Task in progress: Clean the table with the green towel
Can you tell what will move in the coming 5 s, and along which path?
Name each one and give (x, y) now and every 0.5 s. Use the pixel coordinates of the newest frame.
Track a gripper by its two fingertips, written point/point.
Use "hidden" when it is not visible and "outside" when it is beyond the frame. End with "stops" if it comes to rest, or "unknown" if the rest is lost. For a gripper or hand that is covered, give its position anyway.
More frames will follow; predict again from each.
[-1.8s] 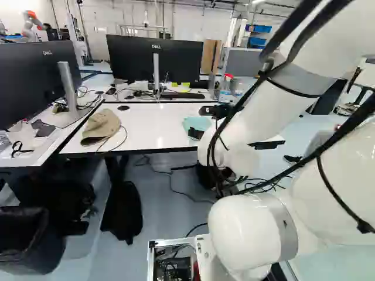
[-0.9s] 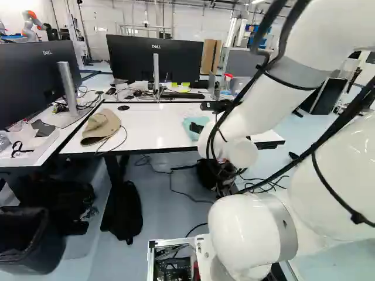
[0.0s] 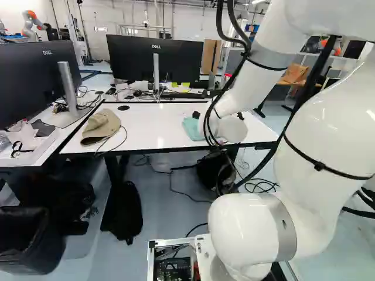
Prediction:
green towel: (198, 128) (198, 128) (198, 128) (198, 127) (199, 127) (200, 127) (202, 125) (204, 122) (202, 118) (198, 114) (195, 111)
robot's right gripper: (197, 113)/(220, 114) (196, 120)/(218, 121) (196, 126)/(218, 129) (198, 128)/(215, 130) (205, 129)/(208, 129) (206, 126)/(208, 126) (206, 120)/(209, 120) (206, 113)/(209, 113) (204, 109)/(206, 110) (201, 106)/(203, 106) (198, 103)/(200, 103)

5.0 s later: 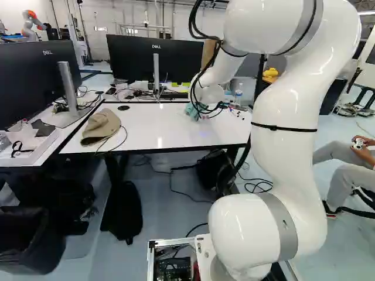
robot's right gripper: (198, 103)/(200, 103) (197, 102)/(199, 102) (197, 104)/(199, 104) (198, 106)/(200, 106) (199, 107)/(201, 108) (199, 110)/(201, 110) (199, 112)/(201, 113) (198, 115)/(201, 116) (200, 115)/(202, 116) (204, 113)/(206, 113) (203, 110)/(205, 110)

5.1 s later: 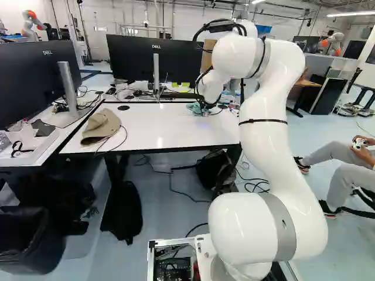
green towel: (197, 108) (193, 107) (188, 107) (183, 107) (179, 108) (177, 110) (176, 112) (182, 112) (188, 112) (192, 111) (191, 109)
robot's right gripper: (203, 109)/(205, 110) (198, 107)/(200, 108) (192, 107)/(194, 107) (185, 107)/(187, 107) (181, 108)/(183, 108) (179, 111)/(181, 111) (181, 114)/(183, 114) (188, 114)/(190, 114) (195, 114)/(197, 114) (200, 112)/(202, 113) (198, 109)/(200, 110)

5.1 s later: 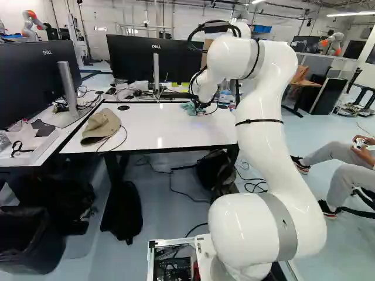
green towel: (191, 108) (187, 107) (182, 107) (175, 108) (172, 110) (175, 112) (181, 112) (187, 111) (191, 111) stops
robot's right gripper: (197, 109)/(199, 109) (192, 107)/(194, 108) (185, 107)/(187, 108) (179, 108)/(181, 109) (177, 111)/(179, 111) (180, 113)/(183, 114) (187, 113)/(190, 114) (194, 113)/(197, 114) (199, 112)/(201, 113) (194, 108)/(197, 109) (196, 110)/(198, 111)

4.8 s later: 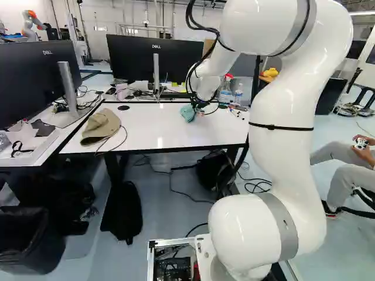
green towel: (189, 113) (193, 116) (200, 119) (203, 120) (202, 117) (197, 111) (190, 109) (182, 106) (179, 107) (176, 109) (173, 111)
robot's right gripper: (194, 109)/(197, 109) (199, 112)/(202, 112) (206, 114)/(209, 115) (210, 116)/(212, 117) (208, 112)/(211, 112) (201, 104)/(203, 105) (193, 102)/(195, 102) (185, 100)/(187, 100) (178, 97)/(181, 98) (176, 101)/(178, 102) (176, 106)/(178, 107)

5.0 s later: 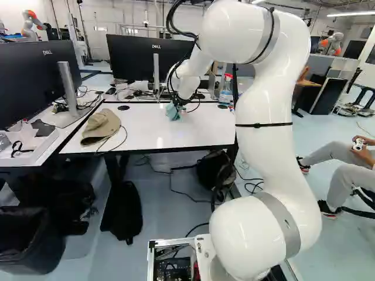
green towel: (173, 111) (173, 112) (173, 112) (173, 112) (173, 112) (173, 112) (175, 112) (179, 111) (182, 110) (181, 109) (180, 107)
robot's right gripper: (176, 106)/(178, 107) (176, 109)/(178, 109) (176, 109)/(178, 110) (176, 110)/(178, 111) (175, 112)/(178, 112) (175, 114)/(178, 114) (178, 115)/(180, 116) (184, 114)/(187, 115) (189, 111)/(191, 112) (190, 109)/(192, 109) (184, 107)/(186, 108)

